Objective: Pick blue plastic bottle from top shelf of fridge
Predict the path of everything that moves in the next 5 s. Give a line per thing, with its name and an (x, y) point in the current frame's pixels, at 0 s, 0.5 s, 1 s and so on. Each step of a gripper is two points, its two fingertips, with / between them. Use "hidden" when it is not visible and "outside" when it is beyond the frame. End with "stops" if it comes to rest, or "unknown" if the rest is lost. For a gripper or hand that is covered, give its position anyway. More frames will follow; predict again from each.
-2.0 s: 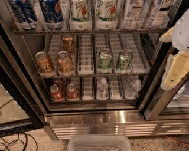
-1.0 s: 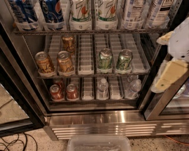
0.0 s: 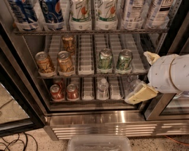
robot gripper with yellow fingers: (126, 101)/(145, 53) (124, 84)/(153, 41) (138, 60)/(184, 27) (141, 62)/(187, 30) (137, 63)/(185, 31) (127, 62)/(180, 30) (113, 60)/(170, 30) (108, 43)/(155, 24) (107, 32)/(151, 17) (109, 24)/(147, 12) (114, 16)/(144, 7)

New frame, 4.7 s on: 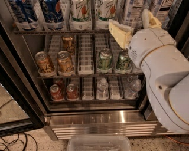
tea bottle with blue and white label: (134, 8) (134, 8) (133, 7) (133, 6) (135, 6) stops
robot gripper with yellow fingers: (110, 21)/(145, 10) (115, 14)/(144, 6) (119, 9)/(143, 3) (119, 7)/(146, 2) (113, 8)/(158, 0) (116, 6)/(160, 0) (121, 4)/(156, 0) (125, 2)/(152, 0) (121, 4)/(154, 0) (119, 5)/(151, 1) (118, 5)/(151, 0)

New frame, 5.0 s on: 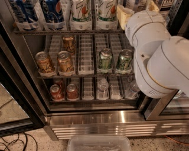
tea bottle with blue and white label: (135, 5) (135, 5) (135, 5) (134, 4) (133, 4) (135, 3) (142, 0) (153, 0) (147, 5) (145, 12) (159, 18)
tea bottle with blue and white label: (129, 2) (129, 2) (129, 2) (129, 2) (129, 2) (129, 2) (129, 2) (130, 3) (132, 6) (133, 8) (133, 8)
robot gripper with yellow fingers: (118, 5)/(151, 0) (119, 5)/(150, 1) (119, 5)/(149, 0) (119, 4)/(147, 0) (120, 4)/(146, 0) (123, 3)/(147, 0) (129, 0)/(154, 0) (139, 0)/(164, 0) (132, 7)/(157, 4) (127, 16)/(153, 11) (138, 24)/(165, 19)

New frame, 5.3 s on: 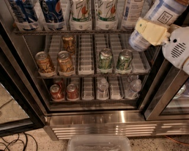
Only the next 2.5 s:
tea bottle with blue and white label: (159, 18) (160, 17) (164, 19) (157, 34) (142, 52) (132, 64)
robot gripper with yellow fingers: (138, 23)/(165, 19) (137, 24)/(166, 19) (141, 29)/(171, 24) (135, 47)/(165, 39) (119, 71)/(150, 60) (107, 87)/(139, 74)

